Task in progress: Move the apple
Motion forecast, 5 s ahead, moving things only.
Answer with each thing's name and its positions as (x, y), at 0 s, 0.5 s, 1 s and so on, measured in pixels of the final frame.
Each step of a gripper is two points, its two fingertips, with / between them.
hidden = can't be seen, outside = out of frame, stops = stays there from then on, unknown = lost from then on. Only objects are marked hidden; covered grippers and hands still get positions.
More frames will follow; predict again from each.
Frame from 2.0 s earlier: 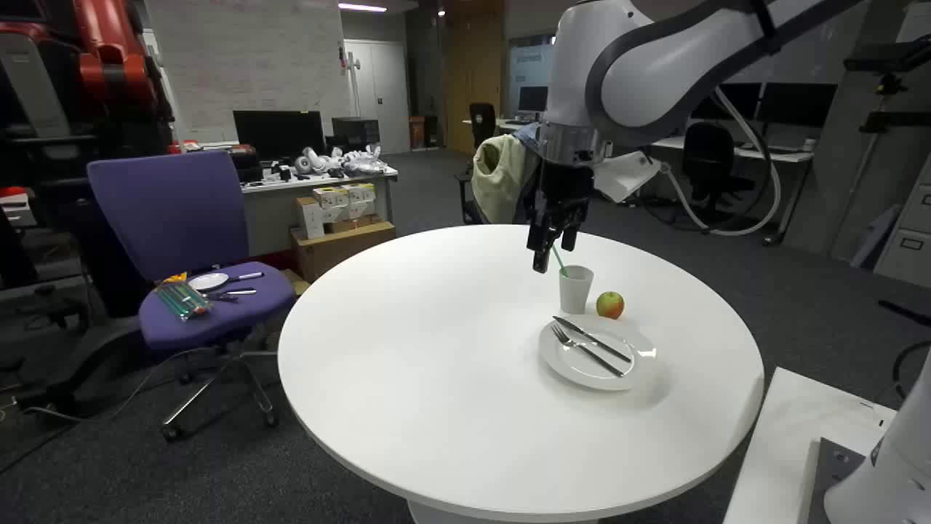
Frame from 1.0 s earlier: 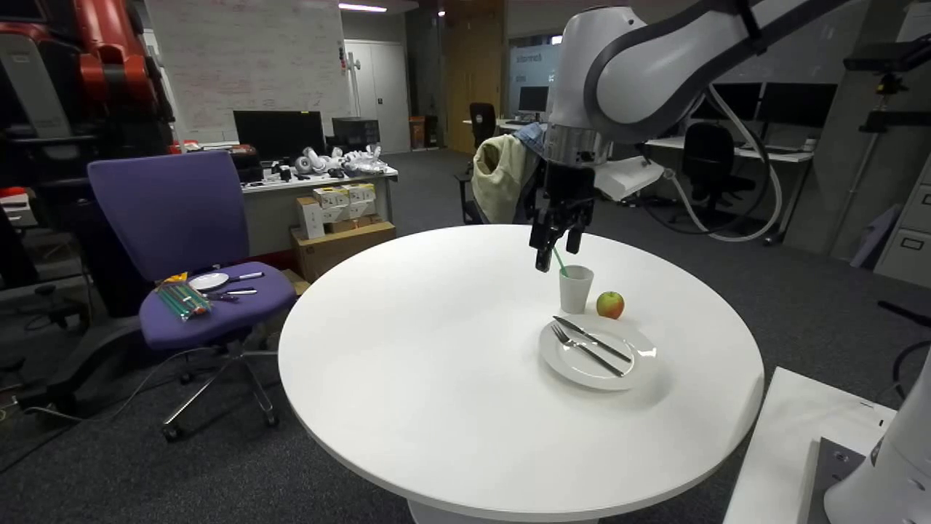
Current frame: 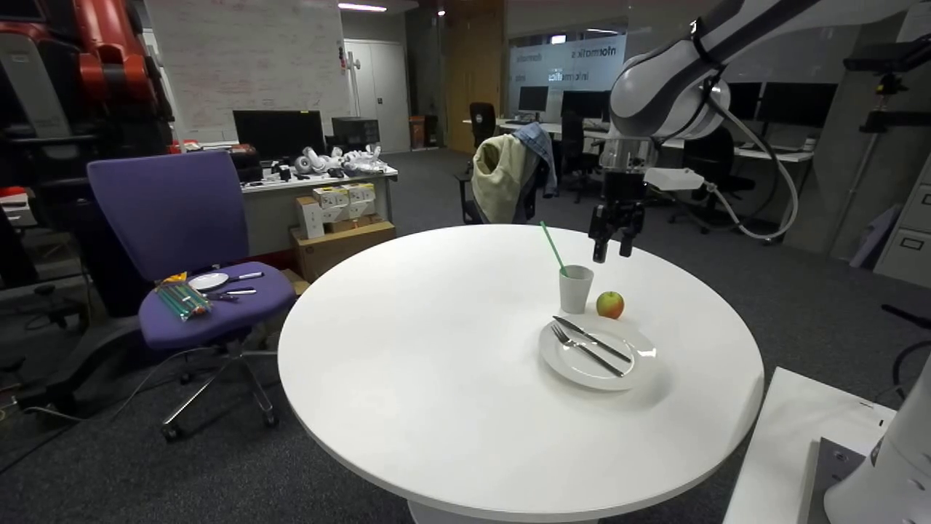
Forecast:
gripper: (624, 256)/(600, 263) (625, 254)/(601, 261) (632, 211)/(612, 214) (643, 221)/(625, 220) (642, 228)/(626, 230) (634, 228)/(618, 232) (616, 246)/(604, 257) (616, 263)/(606, 275) (616, 264)/(606, 276) (620, 280)/(611, 293) (634, 280)/(625, 292)

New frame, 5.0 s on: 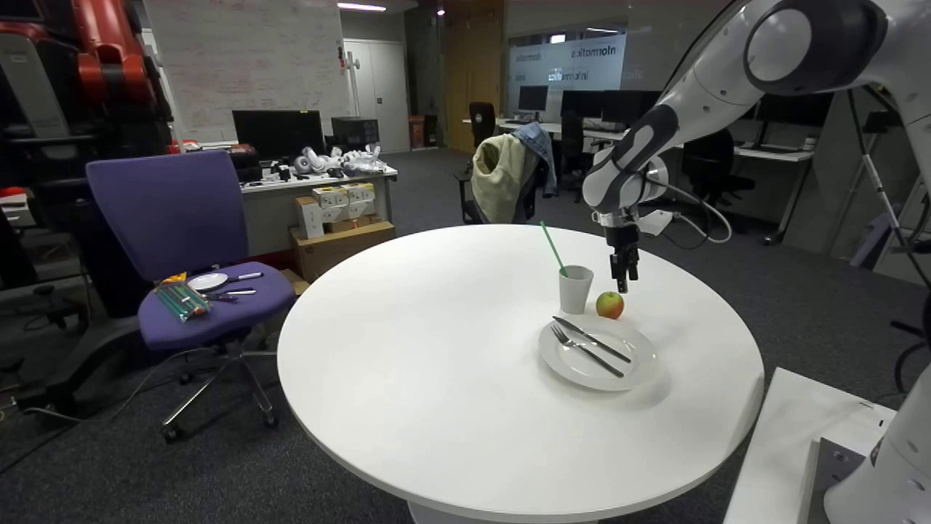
green and red apple: (610, 304) (610, 304) (610, 304) (609, 304) (609, 303) (608, 303) (612, 303) (616, 303) (614, 310) (598, 326) (584, 339)
gripper: (634, 280)/(625, 292) (633, 286)/(624, 299) (626, 288)/(618, 302) (616, 301)/(608, 315) (612, 306)/(606, 318) (611, 304)/(605, 315) (612, 299)/(606, 311) (618, 301)/(615, 314) (616, 307)/(616, 322) (596, 324)/(599, 342) (582, 337)/(586, 356)

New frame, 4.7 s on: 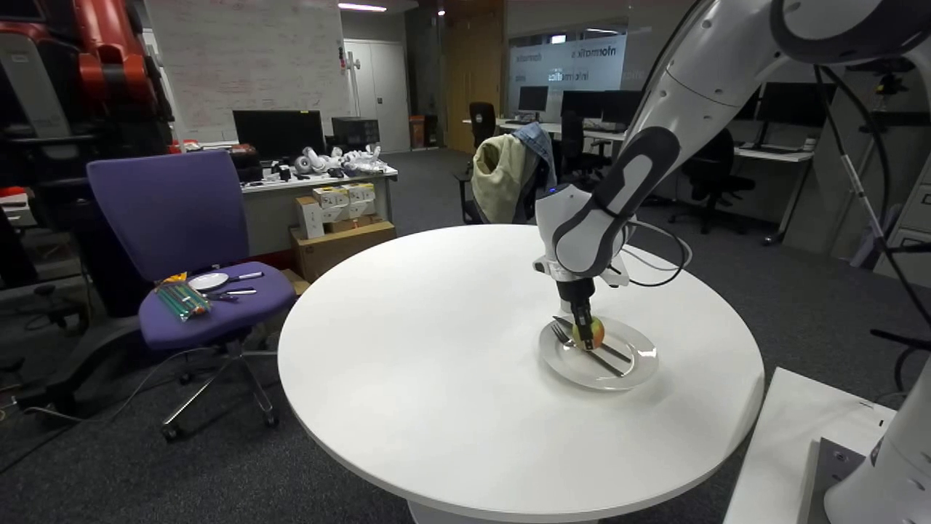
green and red apple: (588, 333) (580, 344) (573, 354) (567, 357) (562, 354) (557, 353) (560, 367) (562, 384) (546, 399) (546, 383) (551, 368)
gripper: (587, 330)/(590, 348) (578, 343)/(583, 362) (569, 351)/(575, 371) (565, 353)/(573, 374) (559, 351)/(569, 372) (553, 349)/(564, 370) (557, 356)/(571, 377) (555, 383)/(575, 403) (535, 404)/(560, 424) (535, 383)/(558, 400) (541, 368)/(564, 383)

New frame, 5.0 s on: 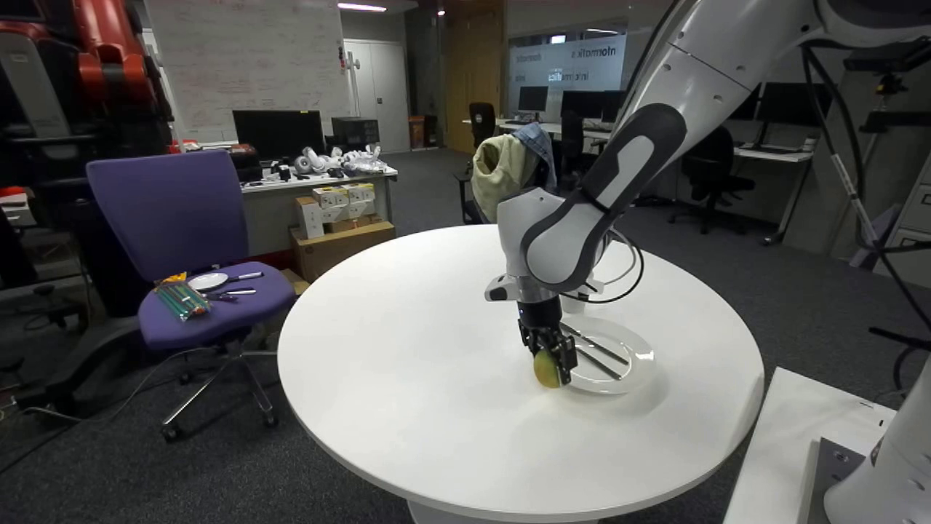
green and red apple: (551, 368) (549, 374) (550, 379) (551, 384) (553, 384) (554, 385) (556, 386) (558, 386) stops
gripper: (541, 368)/(564, 383) (538, 373)/(560, 389) (538, 382)/(562, 398) (540, 384)/(563, 400) (542, 383)/(566, 399) (544, 384)/(567, 400) (545, 384)/(567, 400) (546, 384)/(567, 401) (552, 383)/(570, 401) stops

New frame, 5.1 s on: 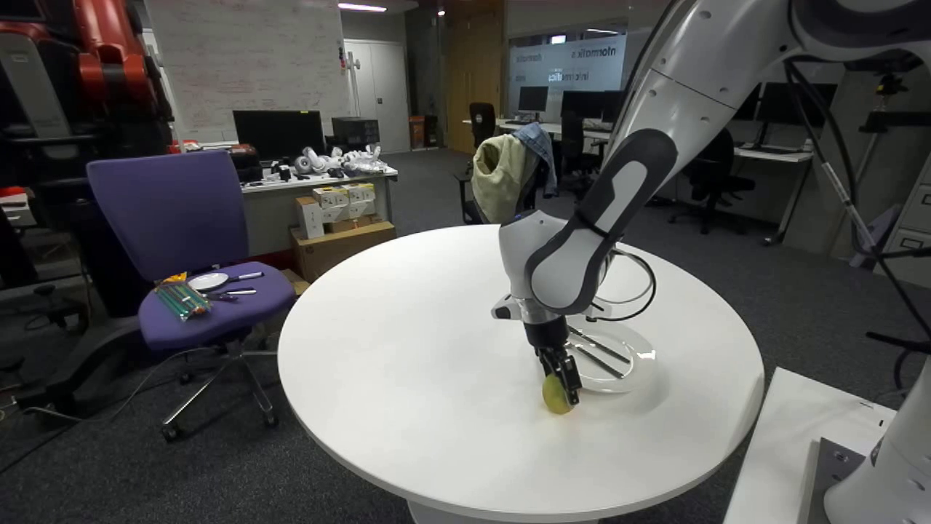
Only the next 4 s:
gripper: (552, 378)/(573, 402) (544, 373)/(565, 398) (553, 371)/(571, 397) (553, 370)/(572, 396) (553, 379)/(581, 401) (528, 381)/(559, 402) (525, 381)/(557, 403) (513, 377)/(547, 400) (489, 336)/(527, 367)

